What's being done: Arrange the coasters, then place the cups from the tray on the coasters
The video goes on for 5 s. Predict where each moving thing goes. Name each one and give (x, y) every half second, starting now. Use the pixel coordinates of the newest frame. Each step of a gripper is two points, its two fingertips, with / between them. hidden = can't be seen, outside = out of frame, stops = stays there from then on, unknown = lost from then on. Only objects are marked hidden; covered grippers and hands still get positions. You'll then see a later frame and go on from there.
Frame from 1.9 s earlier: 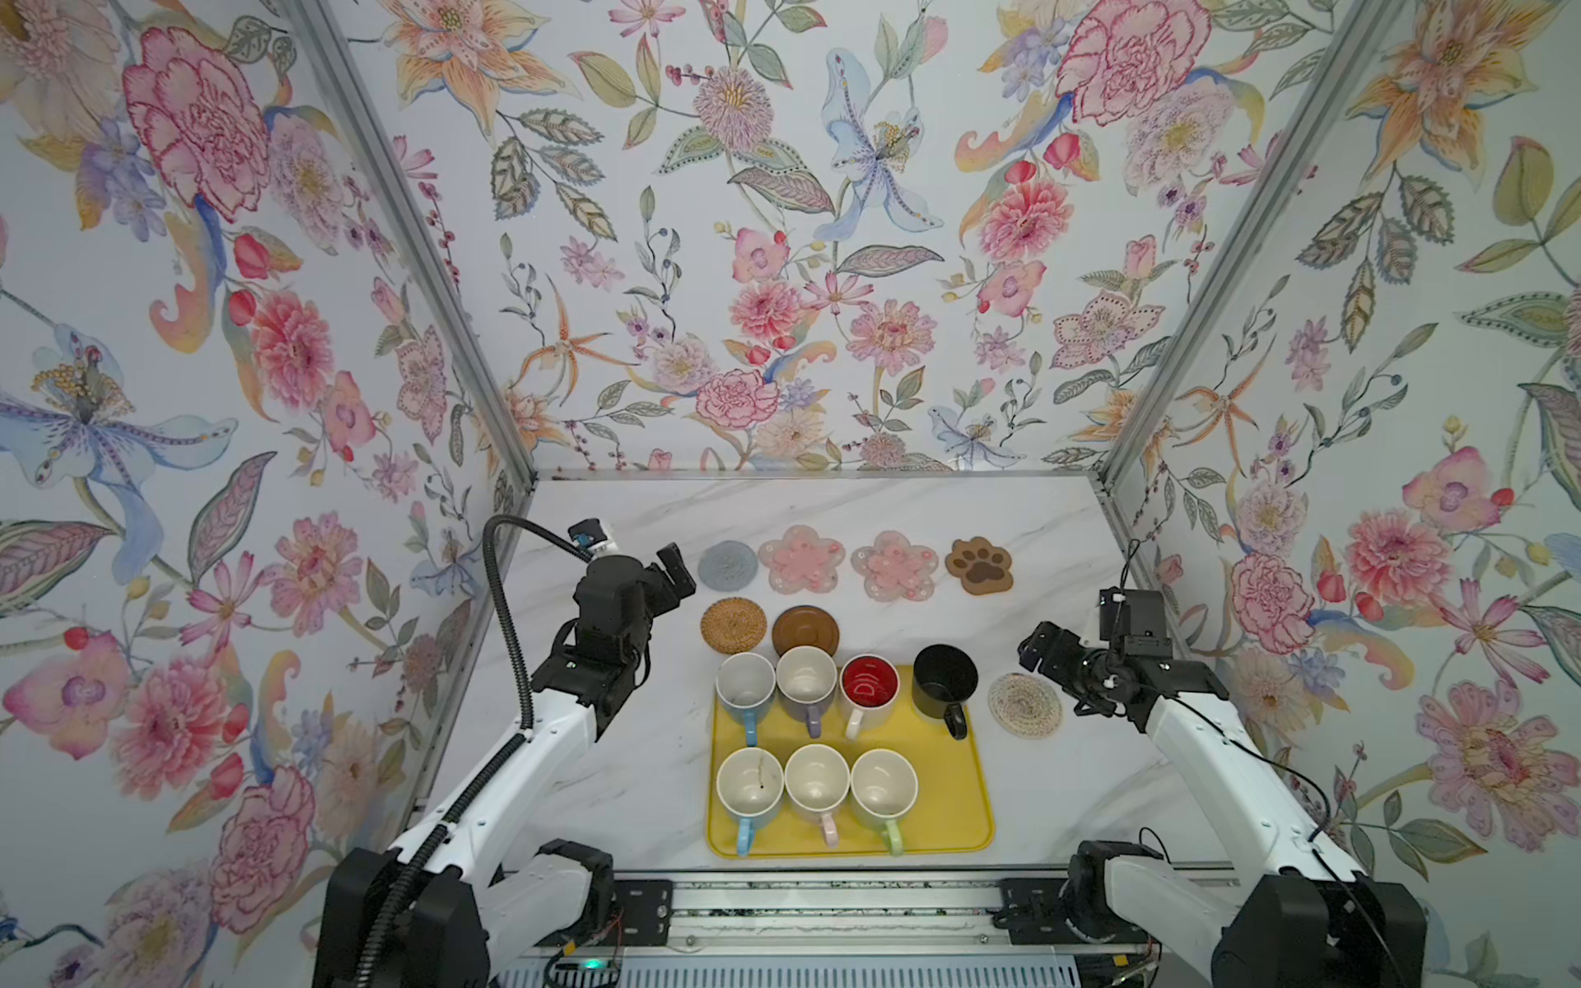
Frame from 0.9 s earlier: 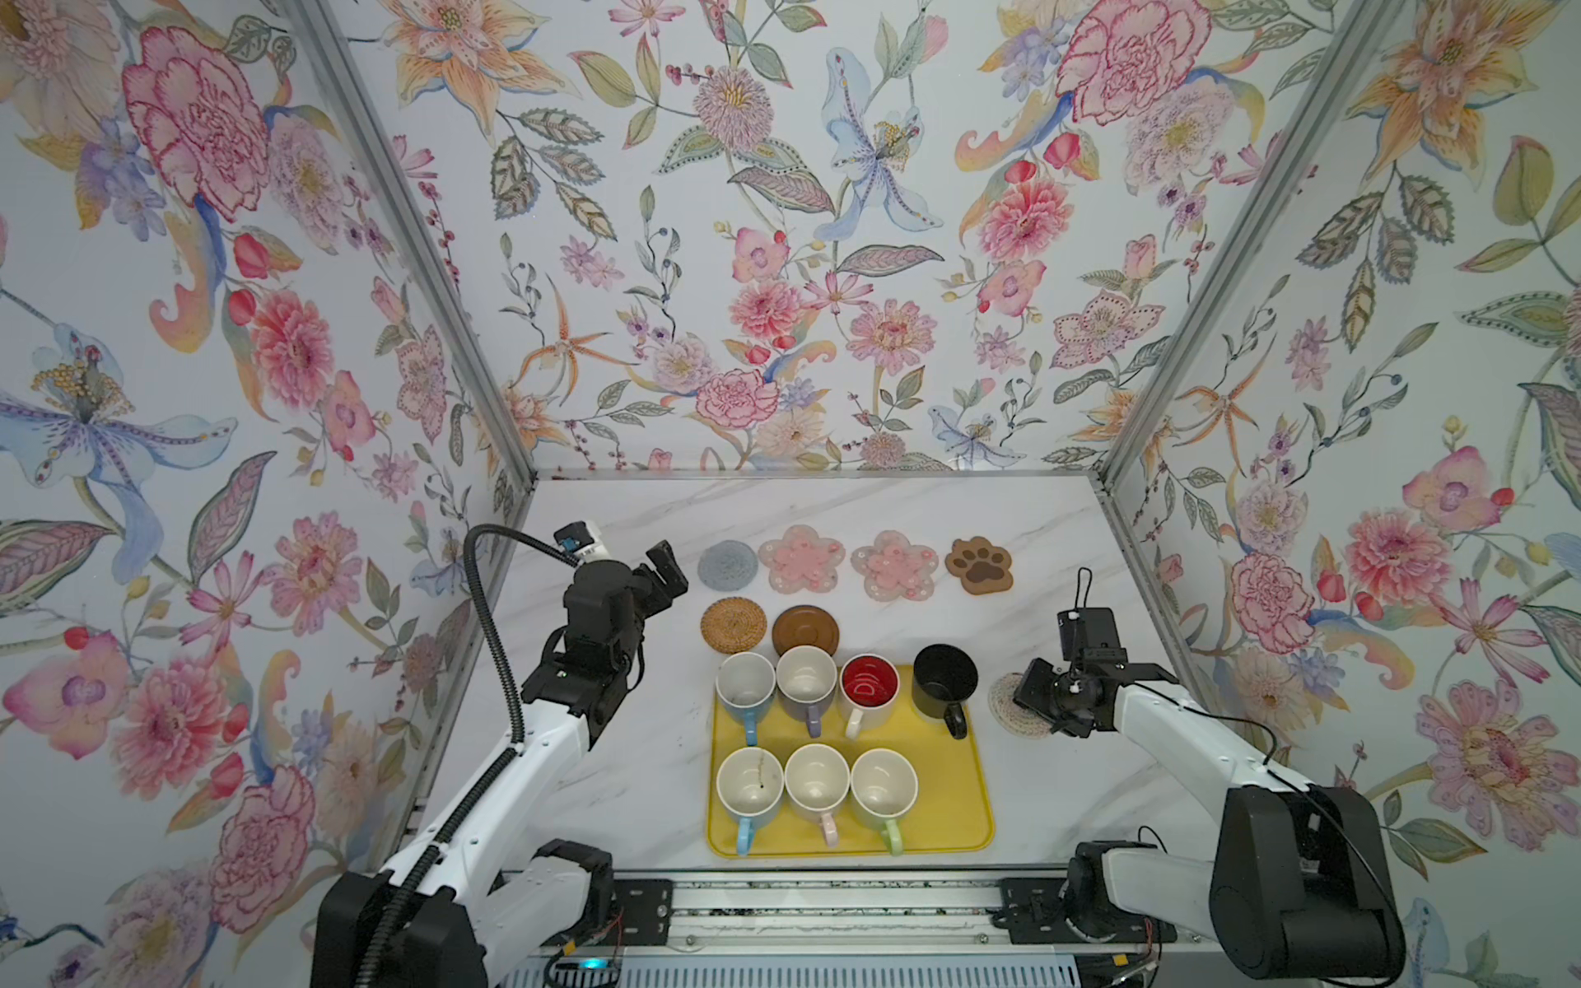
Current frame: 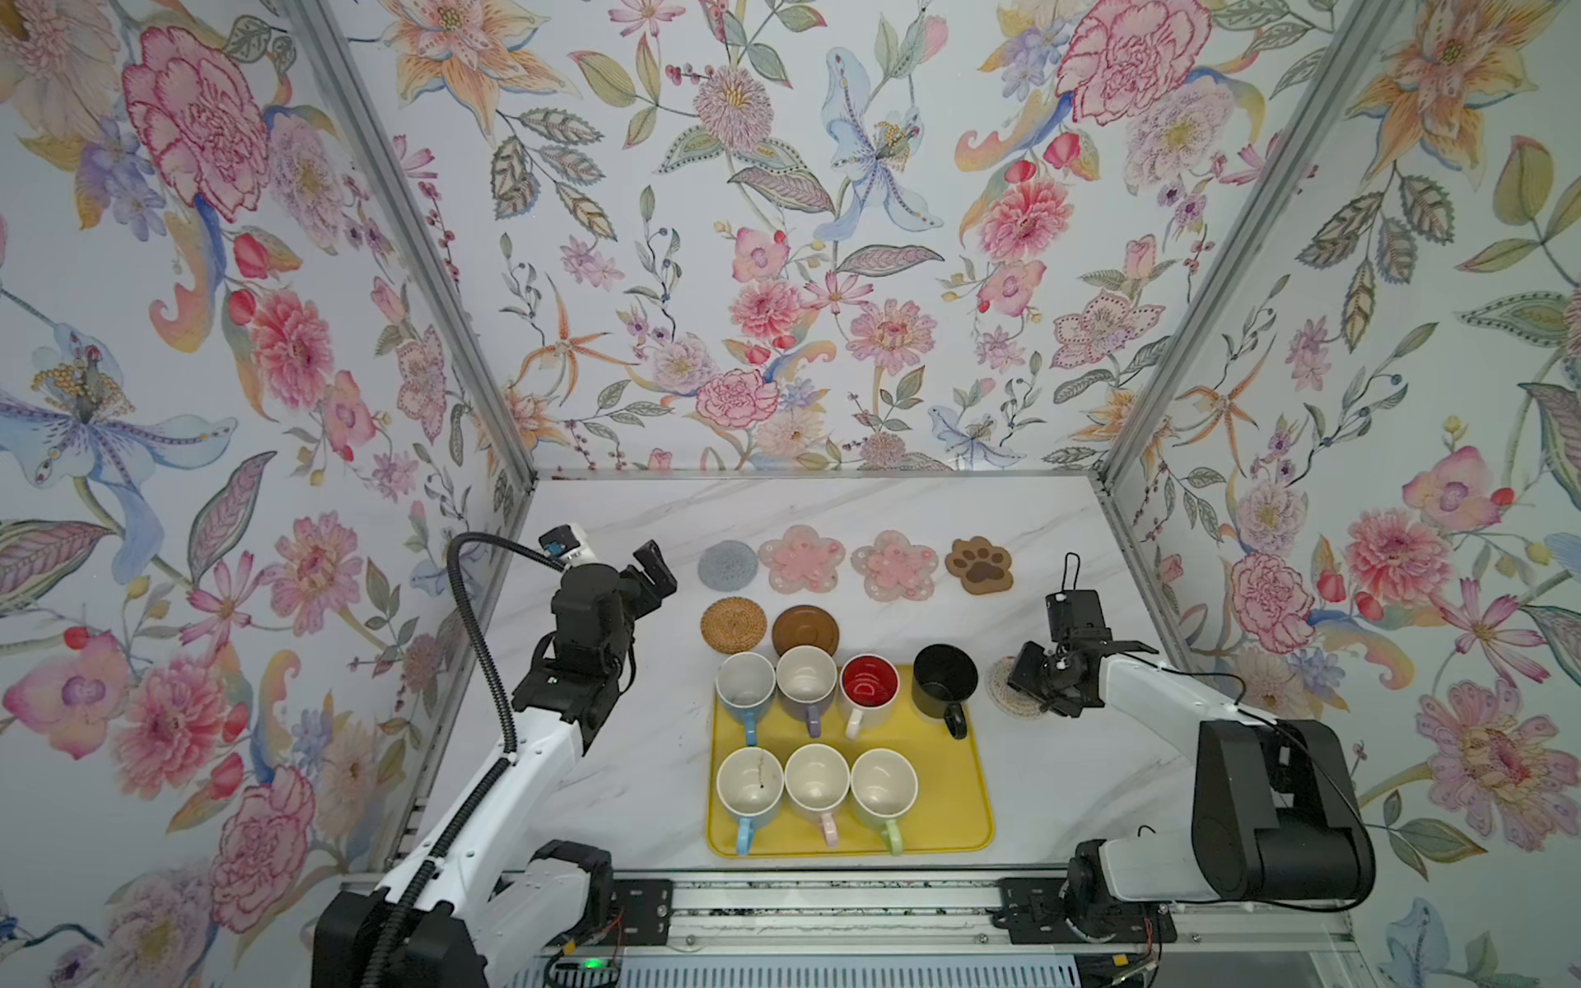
cream woven round coaster: (1020, 684) (1008, 655) (983, 637) (960, 630) (936, 622) (923, 622) stops
left gripper: (652, 541)/(637, 551) (647, 548)/(630, 558) (640, 548)/(622, 561) (636, 553)/(619, 566) (632, 558)/(615, 571) (632, 558)/(615, 571) (632, 559)/(615, 571) (633, 561)/(615, 572) (636, 562)/(616, 573) stops
right gripper: (1008, 684)/(1023, 655) (998, 652)/(1010, 625) (973, 635)/(983, 608) (950, 630)/(958, 603) (926, 625)/(934, 598) (913, 626)/(920, 601) (904, 627)/(911, 604) (905, 601)/(914, 576) (942, 582)/(952, 552) (986, 633)/(992, 599) (990, 680)/(991, 645)

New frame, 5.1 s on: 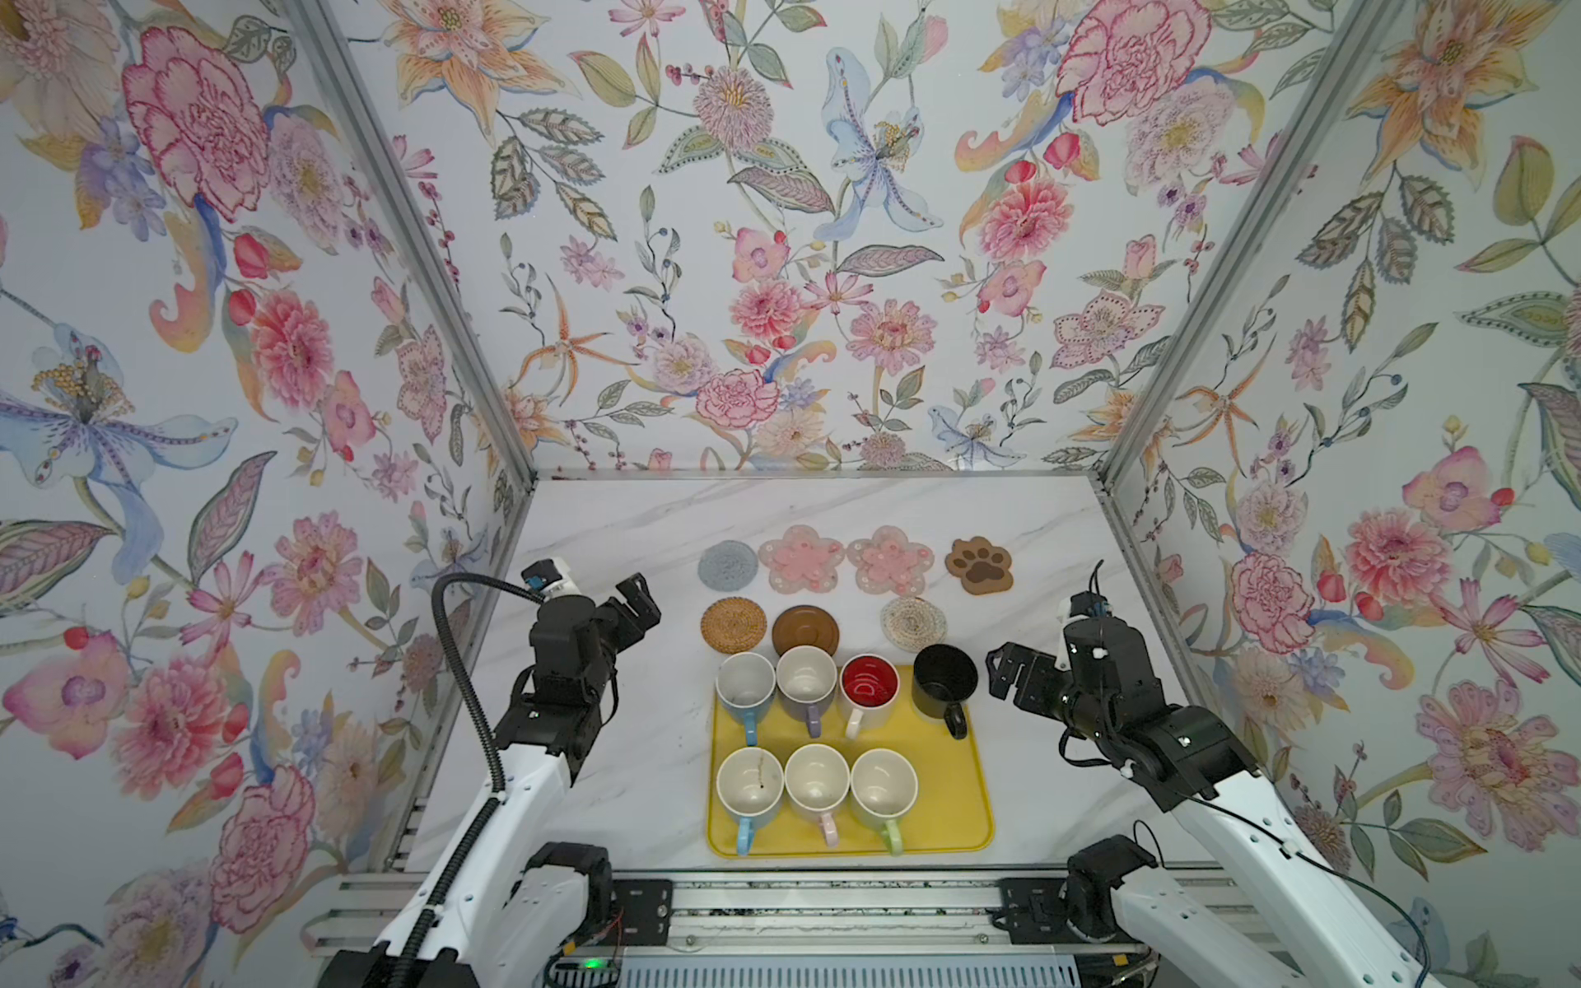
black mug: (944, 684) (944, 684) (944, 684) (944, 684) (944, 684) (946, 682) (950, 684) (972, 637) (997, 579) (1010, 537) (1006, 534)
right gripper: (991, 689)/(991, 655) (954, 726)/(960, 689) (948, 729)/(961, 704) (947, 728)/(963, 715) (949, 726)/(962, 720) (949, 724)/(961, 719) (953, 726)/(965, 721) (972, 677)/(984, 673) (994, 615)/(1007, 614) (1005, 572)/(1018, 572) (1004, 565)/(1016, 565)

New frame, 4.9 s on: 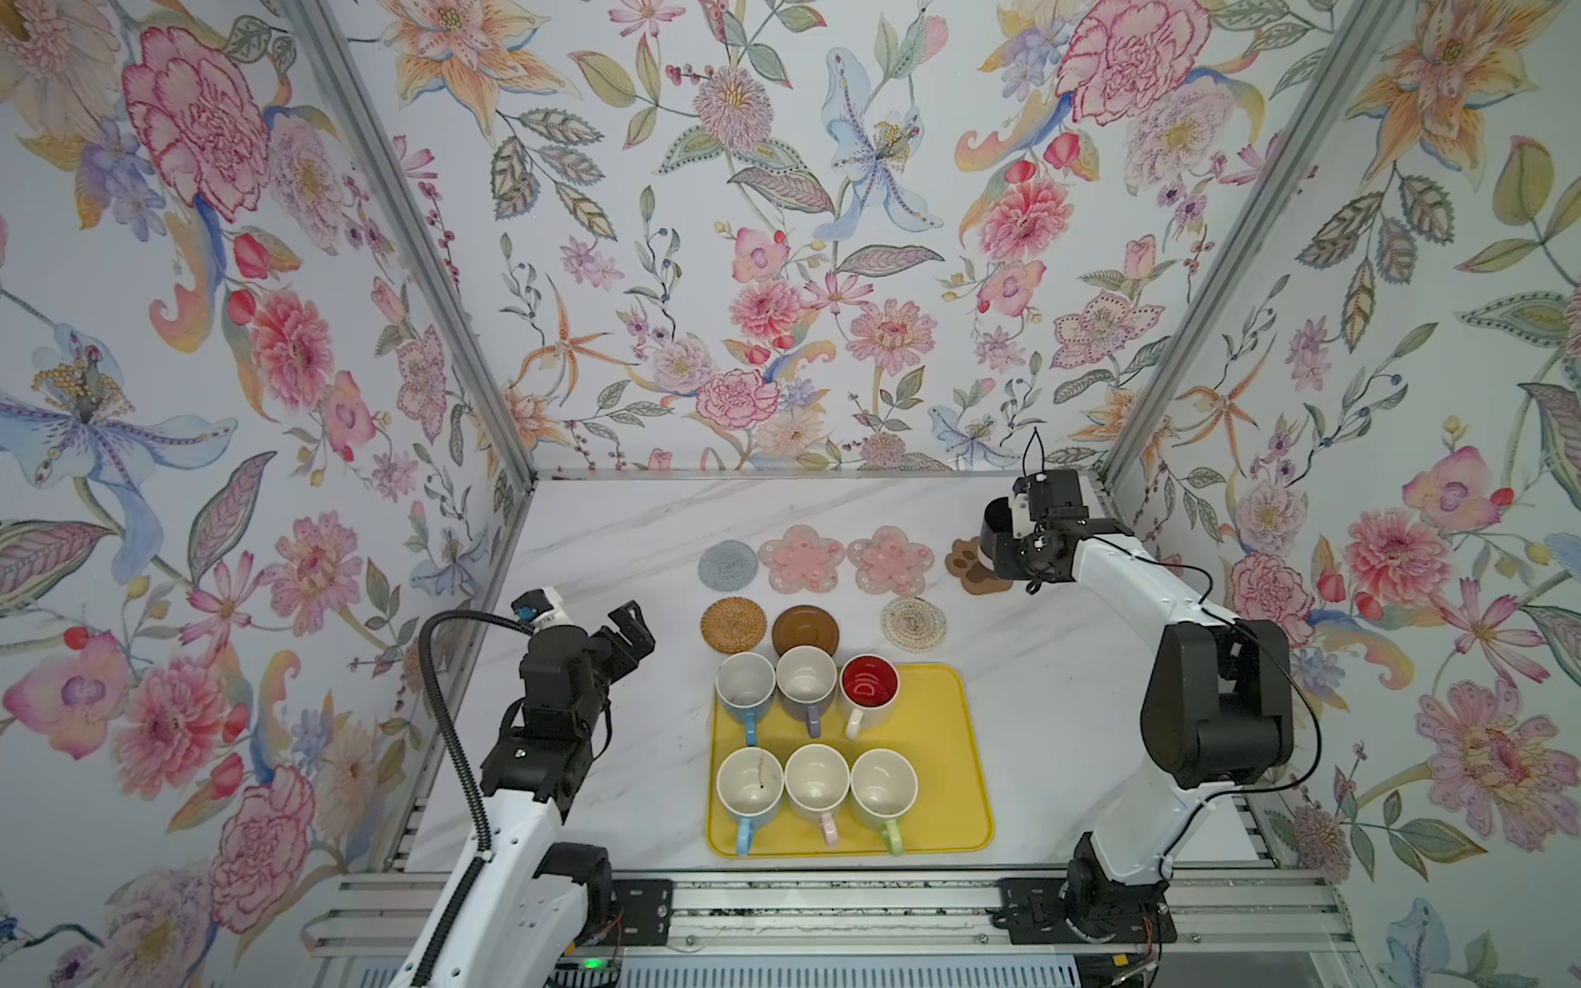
left gripper: (635, 600)/(613, 613) (635, 600)/(613, 613) (635, 600)/(613, 613) (635, 600)/(613, 613) (635, 600)/(613, 613) (635, 600)/(613, 613) (636, 601)/(613, 613) (648, 592)/(621, 600) (721, 645)/(704, 645) (752, 729)/(738, 728) (761, 795)/(739, 795)
right gripper: (1005, 566)/(1018, 566) (998, 563)/(1010, 563) (997, 564)/(1009, 564) (996, 566)/(1008, 566) (994, 566)/(1010, 566) (986, 559)/(1005, 551) (982, 563)/(996, 536) (988, 590)/(998, 557) (984, 595)/(994, 560) stops

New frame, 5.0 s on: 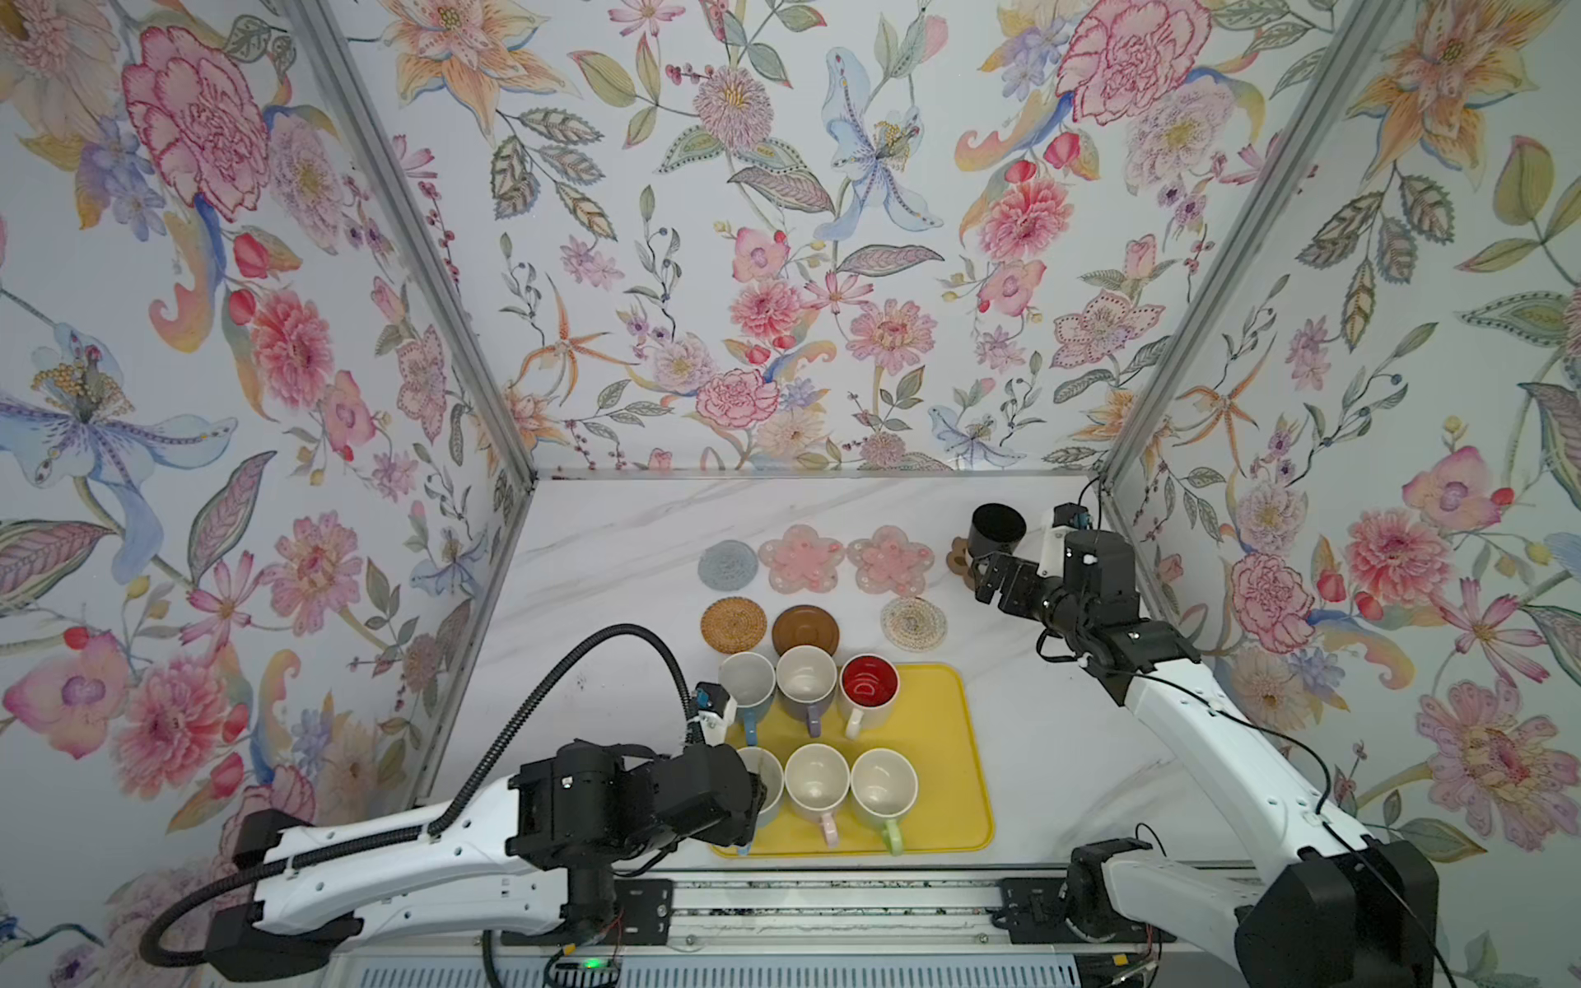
light blue mug with cream interior: (748, 788) (748, 788) (748, 788) (748, 788) (748, 788) (746, 787) (732, 780) (694, 757) (680, 685) (677, 630) hidden
left gripper: (761, 795)/(739, 795) (763, 823)/(734, 823) (761, 832)/(732, 832) (754, 837)/(735, 837) (751, 837)/(736, 837) (748, 836)/(734, 836) (735, 829)/(721, 829) (698, 807)/(684, 807) (686, 732)/(672, 732) (726, 629)/(711, 628) (825, 556)/(810, 552)
right gripper: (976, 595)/(983, 561) (971, 600)/(978, 563) (969, 602)/(976, 565) (967, 603)/(974, 566) (966, 603)/(973, 566) (966, 604)/(972, 568) (966, 605)/(971, 571) (966, 605)/(971, 571) (966, 606)/(970, 572) (967, 610)/(970, 574) (976, 630)/(974, 593)

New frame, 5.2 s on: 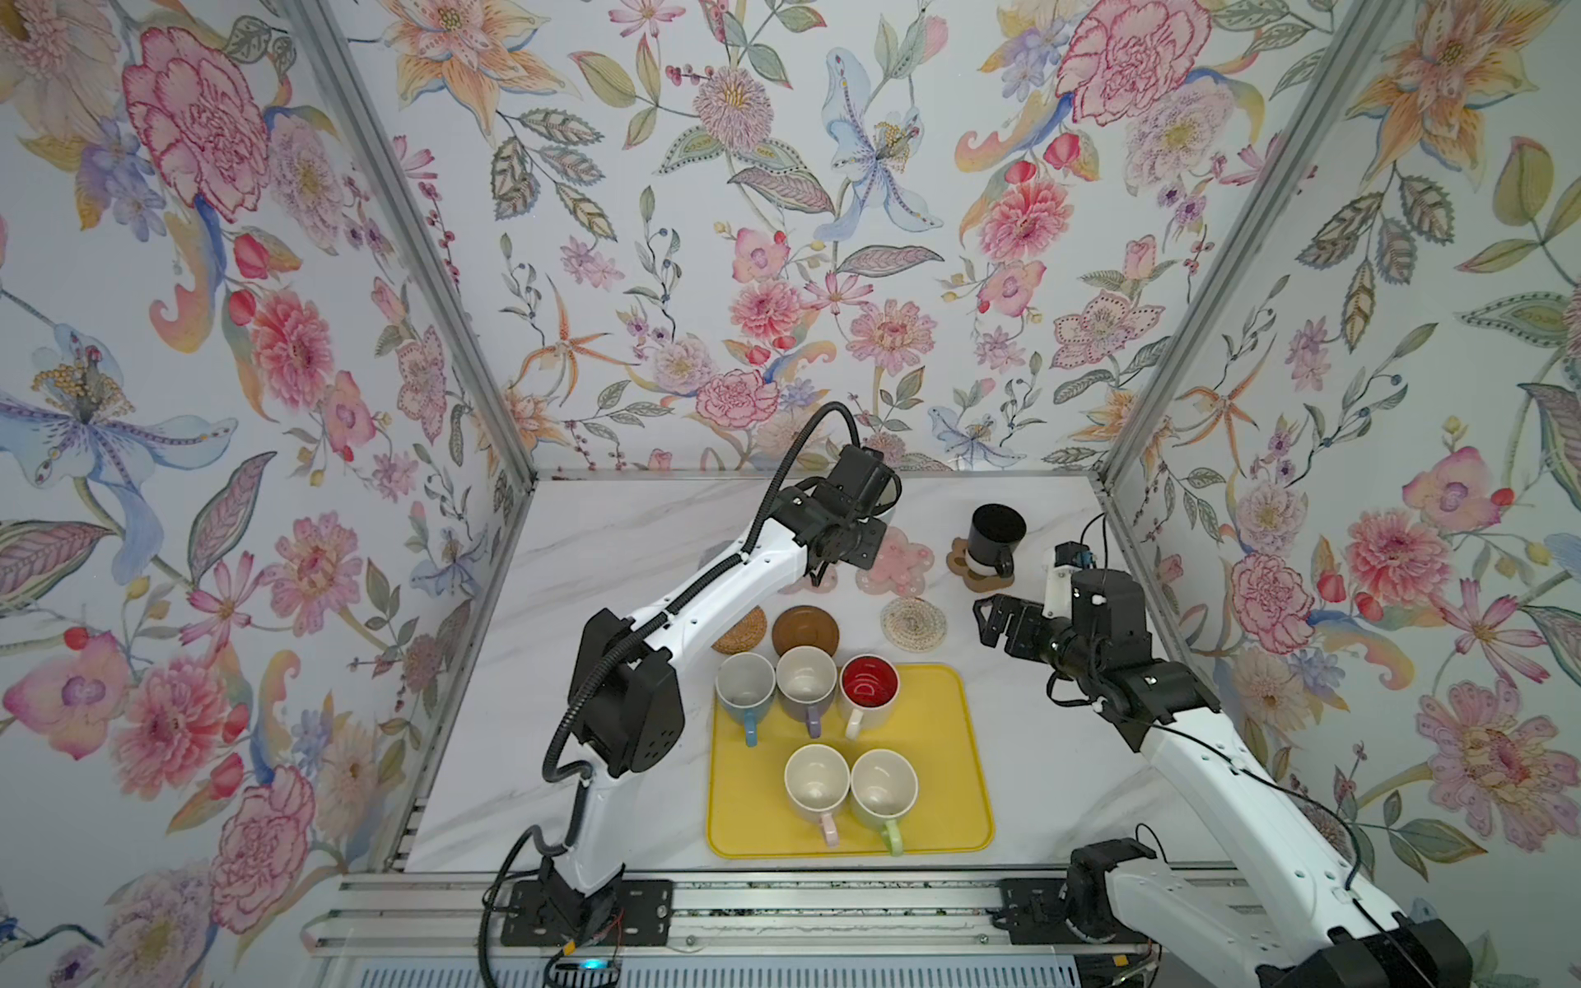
left gripper: (857, 543)/(842, 538) (877, 546)/(862, 541) (882, 561)/(870, 556) (882, 568)/(870, 563) (882, 571)/(870, 566) (882, 571)/(870, 566) (882, 571)/(870, 566) (882, 571)/(870, 566) (886, 570)/(866, 565) (893, 564)/(864, 557) (882, 520)/(855, 518)
right gripper: (981, 642)/(976, 605) (988, 677)/(981, 637) (993, 701)/(981, 659) stops

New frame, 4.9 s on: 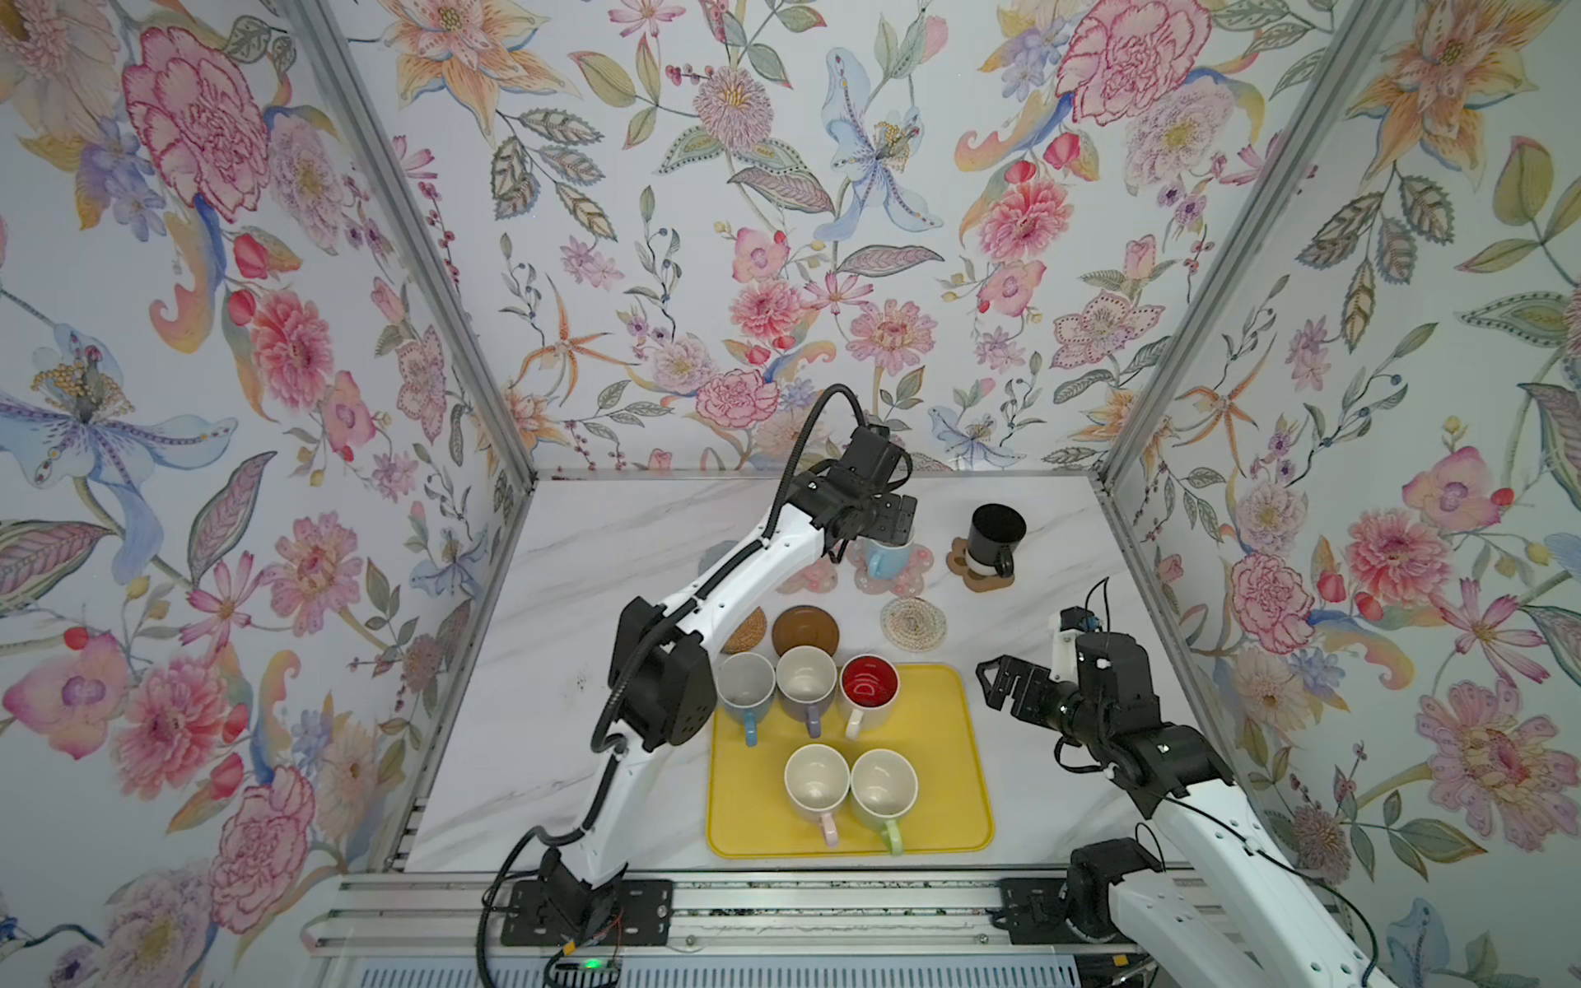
cream mug with green handle: (884, 788) (884, 788) (884, 788) (884, 788) (884, 788) (884, 788) (884, 788) (884, 788) (884, 788) (898, 786) (943, 766)
left gripper: (912, 511)/(882, 506) (763, 553)/(746, 563) (723, 576)/(709, 588) (695, 591)/(683, 607) (692, 593)/(679, 610) (689, 593)/(677, 610) stops
right gripper: (991, 704)/(978, 667) (976, 697)/(966, 662) (952, 759)/(935, 721) (929, 818)/(908, 778) (905, 857)/(887, 821) (892, 855)/(884, 827) (884, 847)/(899, 832) (884, 842)/(901, 834) (886, 838)/(900, 835) (899, 835)/(911, 833) (943, 815)/(955, 813)

